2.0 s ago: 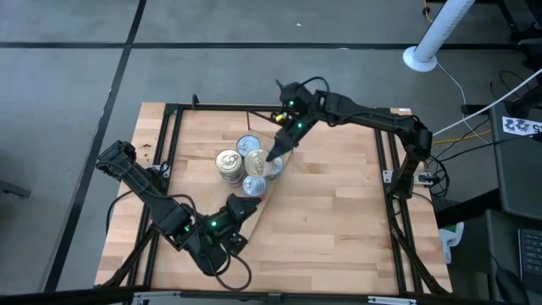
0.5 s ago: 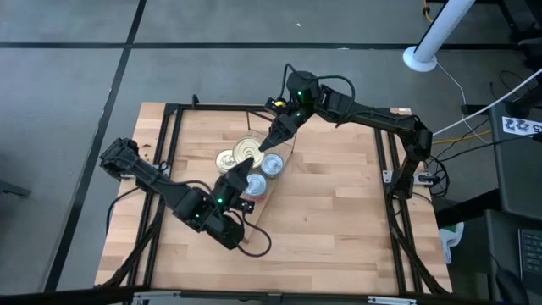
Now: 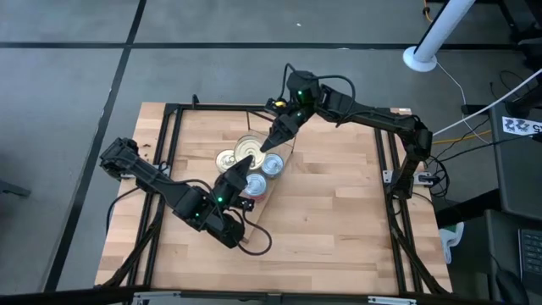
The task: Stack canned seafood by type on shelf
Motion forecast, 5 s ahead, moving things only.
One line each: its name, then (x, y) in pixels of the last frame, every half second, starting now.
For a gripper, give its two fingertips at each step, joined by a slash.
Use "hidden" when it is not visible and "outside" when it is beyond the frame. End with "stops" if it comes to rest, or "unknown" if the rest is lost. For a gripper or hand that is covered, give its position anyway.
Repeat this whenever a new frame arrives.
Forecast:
flat gold-lidded can: (250, 153) (250, 153) (251, 152) (242, 152) (233, 152) (228, 153) (227, 154) stops
robot's left gripper: (252, 156)/(248, 159) (251, 156)/(248, 159) (252, 157)/(249, 160) (240, 148)/(240, 154) (228, 149)/(229, 158) (226, 153)/(224, 162) (227, 155)/(225, 164) (227, 152)/(224, 165) (230, 158)/(226, 169) (233, 158)/(228, 169) (236, 159)/(231, 170)
robot's right gripper: (262, 151)/(260, 153) (261, 151)/(259, 151) (259, 147)/(255, 144) (266, 121)/(261, 115) (275, 128)/(273, 115) (270, 158)/(266, 143) (268, 168)/(263, 153) stops

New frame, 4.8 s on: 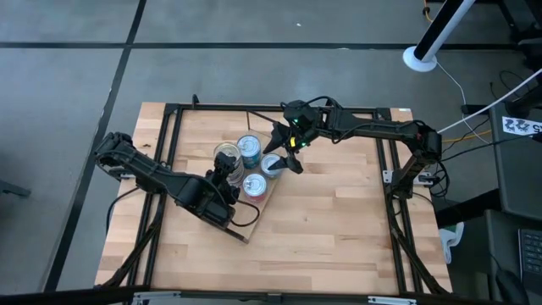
robot's left gripper: (235, 159)/(230, 170) (236, 162)/(230, 175) (236, 162)/(232, 176) (200, 133)/(206, 152) (188, 128)/(196, 145) (185, 133)/(186, 136) (201, 152)/(202, 152) (199, 148)/(199, 148) (201, 145)/(201, 145) (204, 144)/(204, 144) (210, 159)/(210, 159)
robot's right gripper: (269, 169)/(264, 153) (270, 169)/(265, 154) (272, 169)/(267, 154) (287, 161)/(283, 144) (309, 150)/(310, 134) (320, 157)/(322, 144) (320, 154)/(320, 139) (320, 146)/(320, 140) (321, 138)/(321, 137) (322, 147)/(322, 145) (335, 150)/(335, 148)

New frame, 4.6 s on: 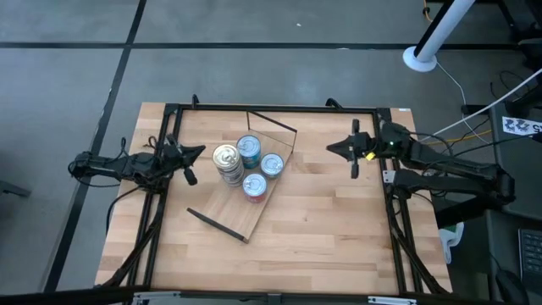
robot's left gripper: (206, 147)/(206, 147) (210, 157)/(210, 157) (212, 154)/(212, 154) (214, 156)/(214, 156) (215, 163)/(215, 163) stops
robot's right gripper: (326, 148)/(326, 147) (336, 150)/(336, 149) (334, 154)/(335, 153) (340, 157)/(341, 156) (341, 159)/(341, 158) (342, 152)/(342, 151) stops

